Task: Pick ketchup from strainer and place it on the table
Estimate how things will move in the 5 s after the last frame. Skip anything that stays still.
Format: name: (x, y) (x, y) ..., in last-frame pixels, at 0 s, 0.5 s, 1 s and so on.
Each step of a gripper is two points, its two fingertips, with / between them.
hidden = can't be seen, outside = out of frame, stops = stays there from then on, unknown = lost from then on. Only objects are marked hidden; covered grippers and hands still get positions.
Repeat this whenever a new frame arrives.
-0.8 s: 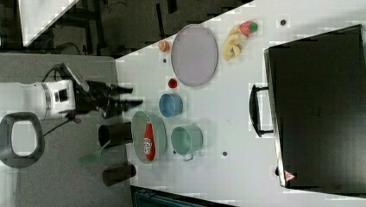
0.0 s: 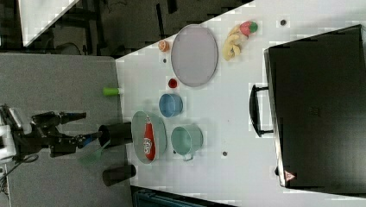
red ketchup bottle: (149, 141) (149, 141) (149, 141) (149, 141) (150, 140) (150, 139) (150, 137) (141, 137) (129, 139) (120, 128) (141, 115)
black robot gripper: (101, 134)/(86, 115) (110, 140)/(99, 126) (119, 145)/(111, 138) (128, 150)/(124, 149) (138, 150)/(134, 149) (149, 150)/(144, 148) (155, 148)/(150, 147) (147, 149)/(143, 147) (134, 152)/(130, 150) (125, 142)/(122, 140) (145, 131)/(141, 129)

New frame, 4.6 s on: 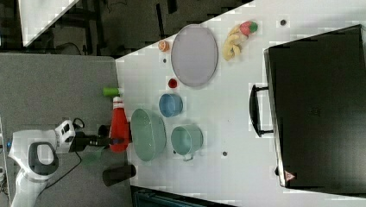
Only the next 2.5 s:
red ketchup bottle: (119, 127) (144, 113) (168, 100) (190, 96) (208, 105) (225, 113)
black robot gripper: (124, 141)/(121, 139) (148, 130)/(144, 127) (171, 119)/(168, 116) (191, 116)/(187, 112) (206, 122)/(202, 118) (221, 129)/(217, 125)

